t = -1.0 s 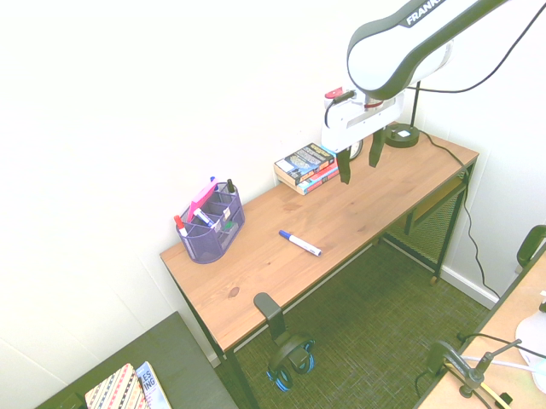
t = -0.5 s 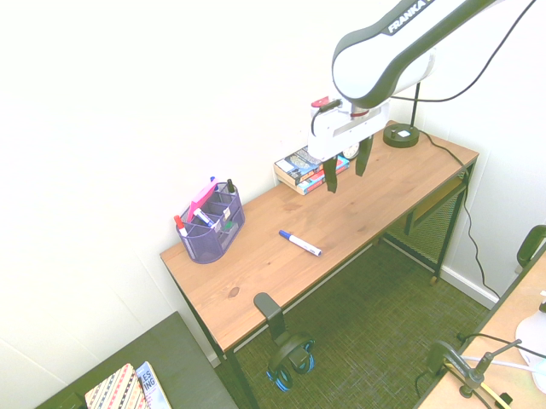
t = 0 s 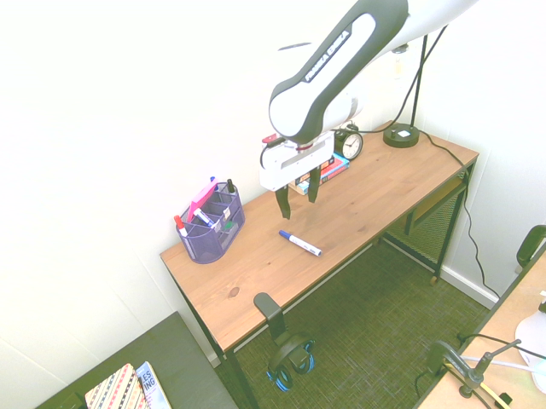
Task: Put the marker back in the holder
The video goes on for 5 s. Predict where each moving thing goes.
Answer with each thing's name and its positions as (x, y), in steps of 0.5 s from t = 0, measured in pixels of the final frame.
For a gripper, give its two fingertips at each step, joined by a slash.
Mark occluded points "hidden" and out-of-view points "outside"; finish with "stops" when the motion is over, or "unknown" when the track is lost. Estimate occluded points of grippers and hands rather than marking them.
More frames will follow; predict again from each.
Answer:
white marker with blue cap: (300, 243) (300, 243) (300, 243) (300, 243) (300, 243) (300, 242) (298, 240) (281, 228) (247, 206) (192, 206) (184, 214)
robot gripper: (288, 219)/(312, 203) (278, 240)/(303, 224) (282, 247)/(306, 231) (287, 250)/(309, 235) (291, 247)/(306, 236) (293, 243)/(303, 236) (292, 240)/(298, 234) (275, 226)/(279, 222) (240, 201)/(244, 198) (187, 203)/(191, 200) (179, 212)/(183, 208)

